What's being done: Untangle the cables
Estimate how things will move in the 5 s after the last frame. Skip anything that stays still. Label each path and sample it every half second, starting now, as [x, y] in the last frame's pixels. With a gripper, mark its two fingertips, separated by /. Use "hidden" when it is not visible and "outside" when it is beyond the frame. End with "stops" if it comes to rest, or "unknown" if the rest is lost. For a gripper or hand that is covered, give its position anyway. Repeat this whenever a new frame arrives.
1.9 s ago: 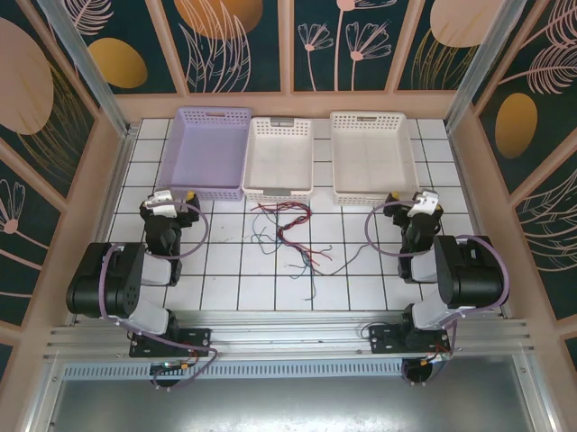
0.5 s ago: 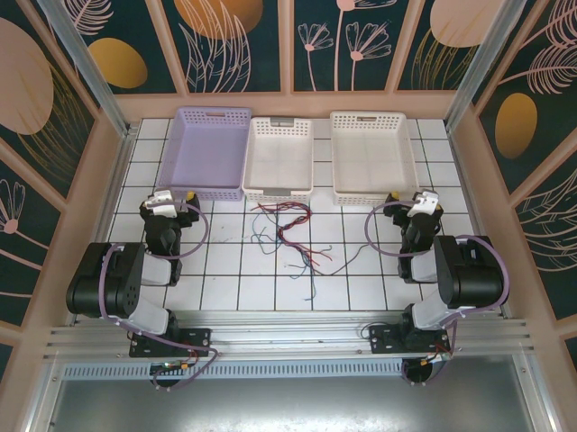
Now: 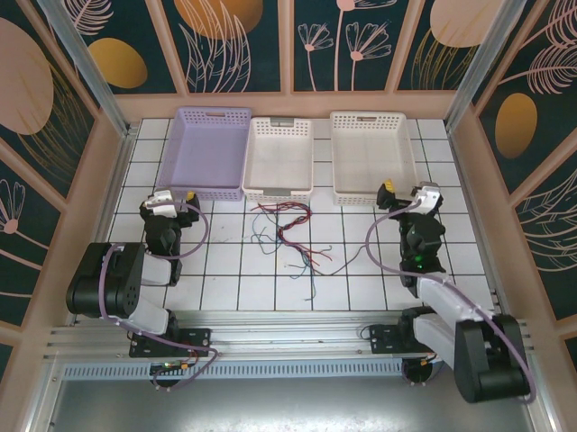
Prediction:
red cable: [290, 225] [290, 225] [290, 225] [290, 225] [290, 225] [290, 224] [289, 224] [288, 223] [290, 231] [290, 237] [290, 237]
robot's left gripper: [156, 198]/[188, 193] [144, 189]/[177, 181] [143, 167]/[173, 154] [164, 186]/[190, 172] [170, 188]/[197, 176] [169, 188]/[196, 177] [172, 189]/[199, 178] [174, 191]/[202, 180] stops
robot's right gripper: [391, 181]/[424, 185] [391, 170]/[416, 180] [348, 172]/[376, 179] [309, 204]/[336, 206] [302, 213]/[325, 214] [299, 217]/[317, 218] [296, 214]/[311, 216] [299, 212]/[309, 213] [297, 220]/[298, 220] [285, 224]/[303, 222] [283, 246]/[302, 242]

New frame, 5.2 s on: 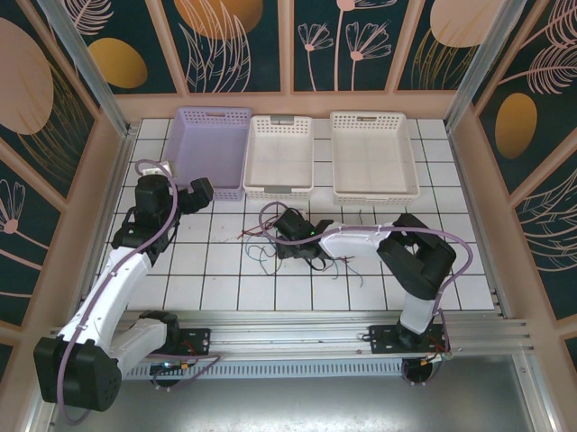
red cable: [290, 237] [295, 236] [297, 234] [293, 227] [287, 226] [285, 227] [283, 228] [282, 229] [281, 228] [278, 232] [275, 239]
bundle of red, blue and black cables: [297, 244] [300, 244] [301, 243] [299, 237] [293, 236] [291, 236] [291, 237] [289, 238] [288, 237] [287, 239] [285, 245]
robot's left gripper: [175, 192]/[204, 183] [175, 193]/[204, 184] [184, 193]/[212, 185] [206, 199]/[228, 192] [227, 211]/[245, 203] [242, 214]/[259, 207] [250, 217]/[267, 211] [252, 215]/[266, 211] [235, 206]/[258, 202] [239, 207]/[262, 204] [247, 216]/[266, 212]
robot's right gripper: [284, 247]/[303, 244] [292, 247]/[302, 245] [295, 245]/[297, 245] [295, 235]/[296, 235] [290, 234]/[291, 234] [286, 238]/[287, 237] [285, 239]/[286, 239] [285, 239]/[285, 239] [285, 237]/[286, 237] [286, 236]/[287, 236] [280, 246]/[281, 245]

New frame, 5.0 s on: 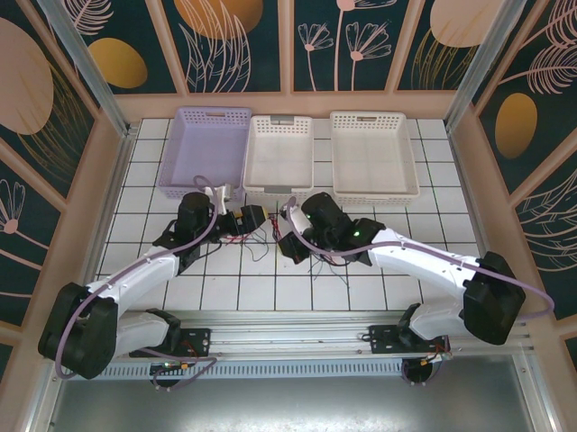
red cable: [275, 239] [274, 240] [272, 239] [267, 233] [264, 229] [264, 227] [263, 225] [259, 228] [255, 230] [261, 235] [263, 236]
bundle of red, blue and black cables: [285, 245] [284, 247] [282, 246] [277, 239] [274, 235] [275, 234] [274, 233] [271, 234] [268, 234] [273, 238] [275, 238]
robot's left gripper: [247, 216]/[266, 212] [252, 219]/[264, 216] [258, 219]/[260, 219] [253, 210]/[253, 210] [250, 198]/[250, 198] [257, 192]/[258, 192] [258, 200]/[259, 200] [249, 207]/[249, 208] [249, 210]/[249, 211] [258, 215]/[258, 216] [261, 216]/[261, 217]
robot's right gripper: [280, 246]/[281, 245] [279, 248]/[279, 248] [276, 247]/[277, 247] [283, 234]/[284, 234] [289, 231]/[298, 222] [301, 221]/[311, 216] [301, 198]/[311, 201] [289, 189]/[297, 196] [275, 176]/[283, 185] [262, 180]/[270, 189] [251, 189]/[257, 196]

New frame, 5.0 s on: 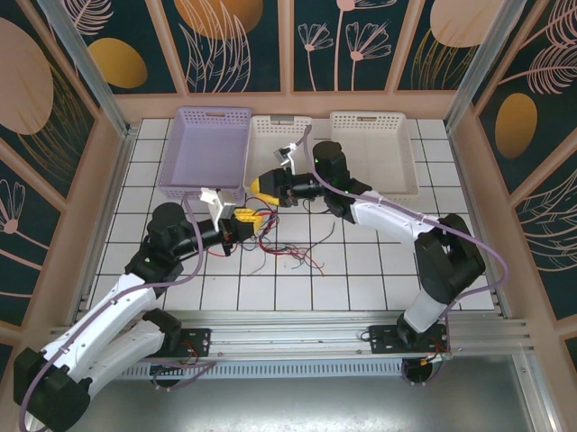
red cable: [263, 236] [263, 237] [261, 238] [264, 236] [267, 234] [270, 232] [272, 225] [274, 214] stops
bundle of red, blue and black cables: [275, 238] [275, 239] [274, 239] [277, 240] [281, 240] [283, 240] [285, 235] [288, 224] stops
robot's left gripper: [261, 216]/[262, 217] [263, 218]/[263, 218] [260, 219]/[260, 219] [264, 218]/[265, 219] [265, 213]/[265, 214] [266, 212]/[266, 213] [268, 203]/[268, 204] [271, 188]/[272, 188] [270, 187]/[270, 187] [269, 186]/[269, 186] [265, 185]/[265, 185]
robot's right gripper: [251, 189]/[256, 196] [248, 195]/[249, 196] [271, 183]/[271, 184] [267, 189]/[271, 192] [268, 196]/[273, 203] [257, 201]/[261, 208] [295, 209]/[304, 208] [309, 258]/[321, 253] [314, 256]/[330, 251] [309, 248]/[327, 244] [325, 232]/[326, 232]

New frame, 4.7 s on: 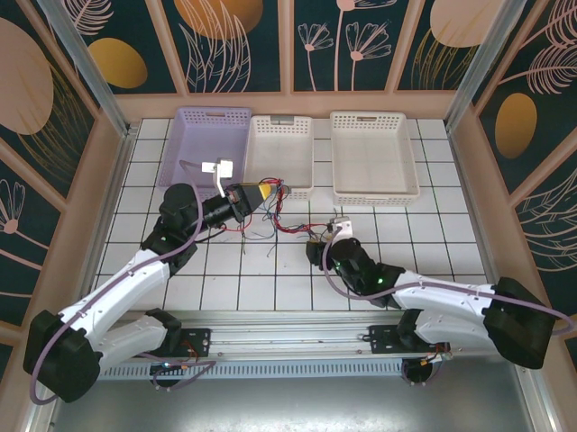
red cable: [275, 210] [274, 213] [274, 217] [274, 218] [276, 216] [283, 213] [296, 208] [301, 211] [298, 215] [291, 221] [285, 226]
bundle of red, blue and black cables: [288, 220] [288, 223] [288, 227] [288, 229] [289, 228] [297, 224] [312, 215] [315, 218] [310, 224] [305, 227] [300, 230]
robot's left gripper: [268, 186]/[269, 186] [263, 189]/[263, 189] [265, 196]/[265, 196] [270, 196]/[271, 196] [271, 195]/[272, 195] [273, 192]/[273, 192] [267, 198]/[274, 199] [268, 212]/[276, 216] [274, 217]/[274, 217] [264, 206]/[264, 206] [263, 204]/[263, 204]
robot's right gripper: [311, 241]/[327, 238] [338, 228]/[339, 228] [353, 230]/[355, 231] [296, 239]/[313, 230] [271, 240]/[290, 228] [290, 219]/[290, 219] [307, 213]/[308, 213] [304, 224]/[305, 223] [303, 228]/[304, 227] [321, 224]/[323, 223] [317, 223]/[329, 222]

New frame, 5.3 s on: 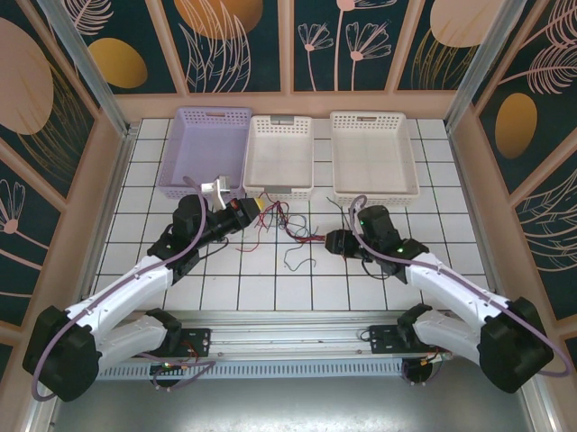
red cable: [285, 226] [283, 228] [282, 229] [282, 229] [282, 229] [282, 229] [282, 229] [274, 217] [264, 202] [176, 177] [243, 149]
bundle of red, blue and black cables: [300, 230] [299, 231] [298, 231] [298, 231] [298, 231] [298, 231] [299, 231] [317, 231] [339, 231] [367, 233] [361, 231]
robot's left gripper: [262, 203]/[262, 203] [260, 203]/[260, 203] [261, 205]/[261, 205] [261, 206]/[261, 206] [261, 207]/[261, 207] [261, 207]/[261, 207] [259, 207]/[259, 207] [236, 203]/[236, 203] [195, 190]/[195, 190] [170, 174]/[170, 174] [204, 143]/[204, 143]
robot's right gripper: [328, 240]/[341, 242] [339, 242]/[351, 244] [332, 225]/[343, 226] [334, 225]/[337, 225] [333, 224]/[340, 225] [328, 229]/[342, 231] [336, 226]/[336, 226] [388, 198]/[389, 199] [425, 204]/[425, 205] [419, 209]/[419, 210] [405, 205]/[405, 205]

